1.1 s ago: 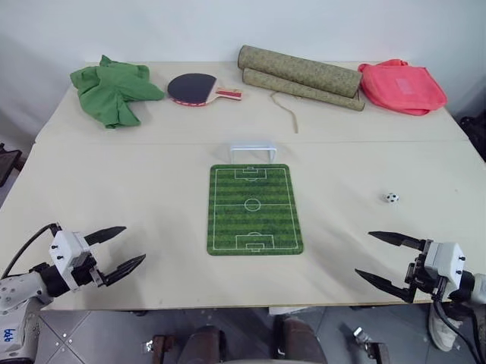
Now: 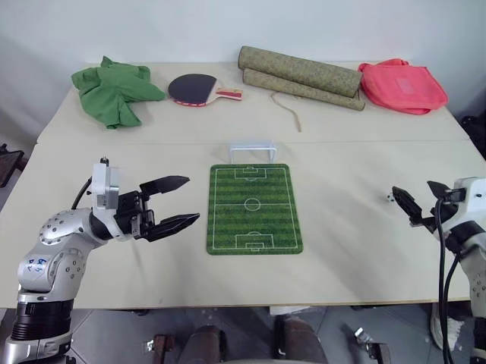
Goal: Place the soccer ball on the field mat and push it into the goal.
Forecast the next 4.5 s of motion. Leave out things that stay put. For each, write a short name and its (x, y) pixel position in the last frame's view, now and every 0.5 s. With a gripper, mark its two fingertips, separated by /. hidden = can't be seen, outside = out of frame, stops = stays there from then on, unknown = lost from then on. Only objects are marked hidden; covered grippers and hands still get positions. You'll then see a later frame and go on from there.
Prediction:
small soccer ball: (392, 198) (358, 198) (316, 198) (262, 225) (254, 232) (245, 238) (244, 240) (244, 240) (240, 212) (236, 162)
green soccer field mat: (254, 209) (252, 209) (250, 209) (250, 209) (249, 209) (248, 209) (248, 209) (248, 209) (247, 200) (247, 194)
white miniature goal: (253, 152) (251, 151) (249, 151) (248, 150) (247, 150) (245, 150) (245, 150) (245, 150) (243, 143) (242, 138)
left gripper: (190, 179)/(200, 215) (189, 195)/(196, 231) (186, 211)/(191, 250) (184, 225)/(188, 264) (182, 227)/(187, 266) (180, 229)/(185, 268) (175, 232)/(180, 271) (165, 235)/(168, 275) (168, 229)/(172, 268) (169, 226)/(174, 266)
right gripper: (428, 181)/(393, 187) (375, 183)/(353, 191) (319, 189)/(311, 200) (253, 218)/(255, 233) (245, 221)/(248, 244) (236, 224)/(242, 255) (245, 227)/(249, 264) (227, 267)/(227, 270) (230, 231)/(230, 234) (242, 219)/(242, 222)

